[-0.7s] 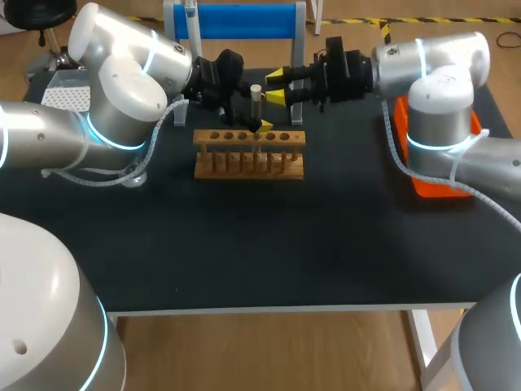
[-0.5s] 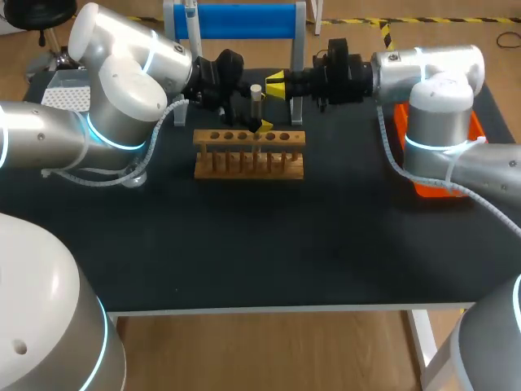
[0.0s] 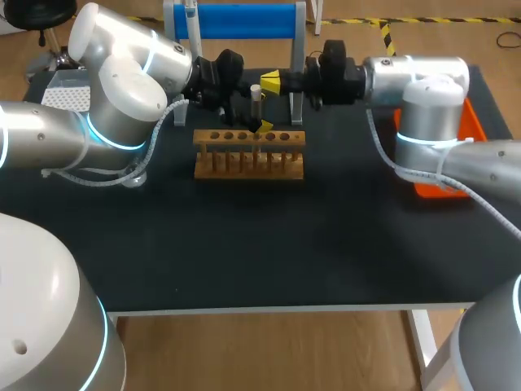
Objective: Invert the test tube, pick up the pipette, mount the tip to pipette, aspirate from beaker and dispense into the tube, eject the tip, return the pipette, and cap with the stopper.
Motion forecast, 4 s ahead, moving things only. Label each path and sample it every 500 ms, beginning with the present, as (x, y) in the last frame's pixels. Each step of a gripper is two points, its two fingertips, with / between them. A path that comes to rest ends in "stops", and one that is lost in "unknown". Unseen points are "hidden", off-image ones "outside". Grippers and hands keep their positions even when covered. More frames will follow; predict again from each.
robot's right gripper: (258, 82)/(258, 82) (252, 82)/(252, 82) (249, 83)/(249, 83) (249, 86)/(249, 85) (248, 86)/(248, 86) (254, 81)/(253, 78) (282, 102)/(281, 81) (297, 122)/(298, 100) (297, 122)/(299, 100)

